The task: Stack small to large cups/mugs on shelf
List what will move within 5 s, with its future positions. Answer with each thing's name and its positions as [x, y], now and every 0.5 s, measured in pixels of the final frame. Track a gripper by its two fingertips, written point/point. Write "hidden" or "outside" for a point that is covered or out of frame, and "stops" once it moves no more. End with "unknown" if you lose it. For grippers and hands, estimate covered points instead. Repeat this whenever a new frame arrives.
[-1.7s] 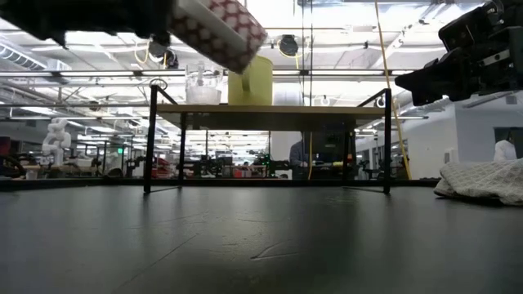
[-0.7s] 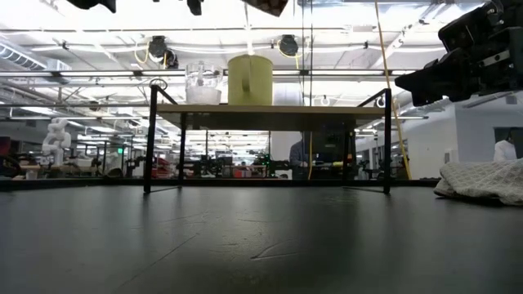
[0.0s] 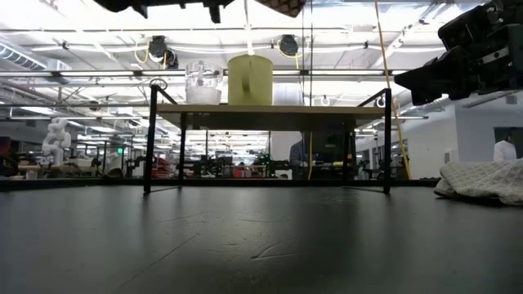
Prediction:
red and white patterned mug: [279, 1] [296, 1] [313, 1] [326, 6] [320, 31] [313, 55] [309, 64] [304, 70] [301, 77] stops
left gripper: outside outside outside outside outside [297, 53]/[302, 48] [294, 57]/[299, 53] [290, 63]/[297, 59] [288, 69]/[295, 65] stops
right gripper: [395, 81]/[395, 77] [395, 84]/[395, 80] [395, 87]/[395, 83] [395, 90]/[395, 86] [393, 94]/[394, 90] [392, 98]/[393, 94] stops

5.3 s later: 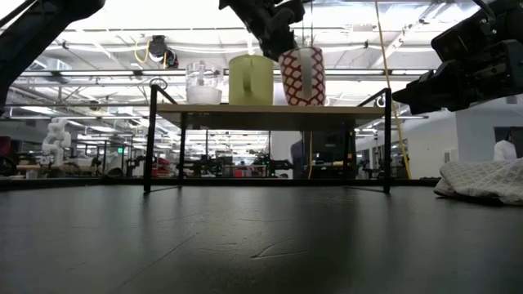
left gripper: [290, 69]/[297, 66] [290, 71]/[297, 68] [290, 72]/[297, 69] [288, 70]/[299, 67] [284, 67]/[301, 62] [282, 66]/[303, 60] [282, 65]/[304, 57] [283, 53]/[301, 46] [286, 31]/[292, 25] [287, 24]/[290, 20] outside

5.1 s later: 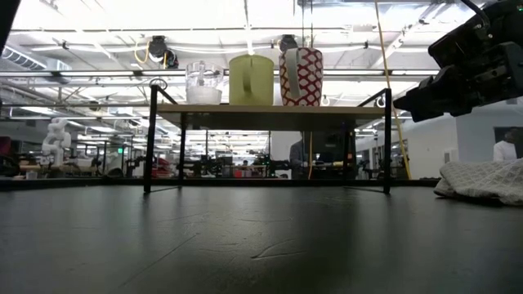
left gripper: outside outside outside [143, 39]/[142, 37] [138, 59]/[137, 56] [125, 68]/[125, 64] [122, 79]/[122, 75] [119, 86]/[118, 80] [116, 90]/[114, 73] [113, 73]/[110, 57] [117, 54]/[105, 38]
right gripper: [393, 105]/[394, 101] [392, 103]/[393, 99] [389, 91]/[390, 87] [386, 79]/[387, 76] [380, 81]/[381, 77] [378, 80]/[380, 77] [379, 78]/[381, 75] [380, 78]/[383, 73] [398, 84]/[406, 77] [408, 51]/[415, 60] [413, 38]/[420, 46]

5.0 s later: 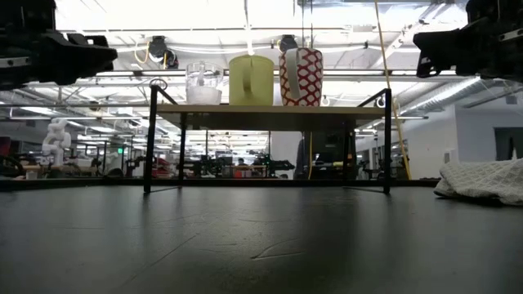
left gripper: [117, 54]/[105, 38] [124, 65]/[111, 51] [115, 78]/[114, 64] [115, 78]/[114, 69] [124, 83]/[114, 74] stops
right gripper: [413, 38]/[420, 46] [410, 47]/[418, 55] [410, 57]/[418, 64] stops

